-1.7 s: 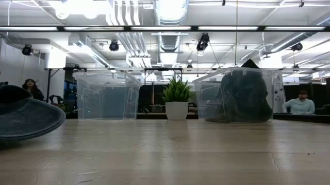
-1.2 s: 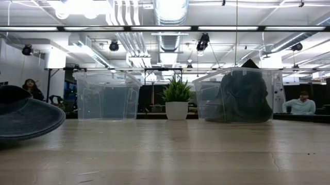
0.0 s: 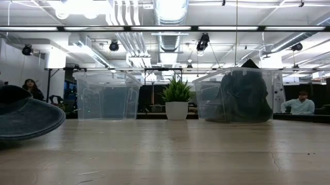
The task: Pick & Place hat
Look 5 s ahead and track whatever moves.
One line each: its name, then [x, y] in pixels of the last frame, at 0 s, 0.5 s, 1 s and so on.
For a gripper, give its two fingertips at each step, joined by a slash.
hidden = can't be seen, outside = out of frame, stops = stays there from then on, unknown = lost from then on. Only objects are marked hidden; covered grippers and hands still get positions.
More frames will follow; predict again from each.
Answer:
dark denim baseball cap: hidden hidden hidden hidden hidden hidden hidden hidden [108, 10] [110, 36] [110, 60]
robot's left gripper: outside outside outside outside outside outside outside outside [95, 9]/[95, 9] [103, 37]/[104, 37] [99, 55]/[99, 55]

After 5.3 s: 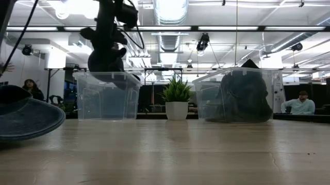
dark denim baseball cap: [111, 69] [112, 83] [113, 93] [117, 97] [118, 100] stops
clear plastic bin: [107, 96] [112, 96] [116, 96] [121, 96] stops
robot's left gripper: [101, 62]/[101, 62] [103, 74]/[104, 74] [105, 83]/[106, 83] [105, 89]/[106, 89] [106, 88]/[112, 88] [114, 67]/[121, 66] [114, 38]/[120, 35] [105, 17]/[111, 11] [111, 10]/[116, 1] [112, 3]/outside [109, 26]/[106, 12]
robot's right gripper: outside outside outside outside outside outside outside outside/[184, 0] outside/[184, 0] outside outside

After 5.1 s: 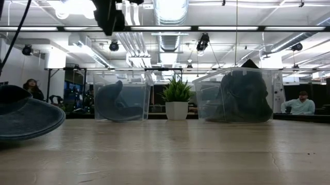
dark denim baseball cap: [23, 114] [23, 114] [23, 114] [24, 113] [30, 109] [36, 97] [39, 56] [43, 27] [53, 17] [58, 4] [50, 3]
robot's left gripper: [106, 31]/[101, 18] [66, 69]/[54, 59] [49, 95]/[33, 86] [43, 109]/[25, 100] [33, 108]/[29, 105] [50, 76]/[49, 76] [55, 35]/[55, 34] [81, 6]/[80, 6] outside outside outside

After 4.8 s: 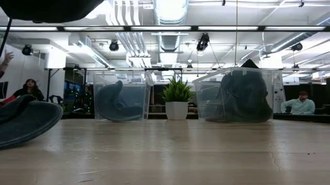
dark denim baseball cap: [49, 3] [50, 4] [42, 5] [43, 5] [43, 5] [37, 3] [49, 5] [75, 10] [116, 3] hidden hidden

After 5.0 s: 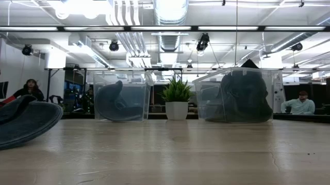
dark denim baseball cap: hidden hidden hidden hidden hidden hidden hidden hidden [136, 15] [130, 36] [118, 65]
robot's left gripper: outside outside outside outside outside outside outside outside [117, 1]/[117, 1] [118, 30]/[118, 30] [104, 55]/[104, 55]

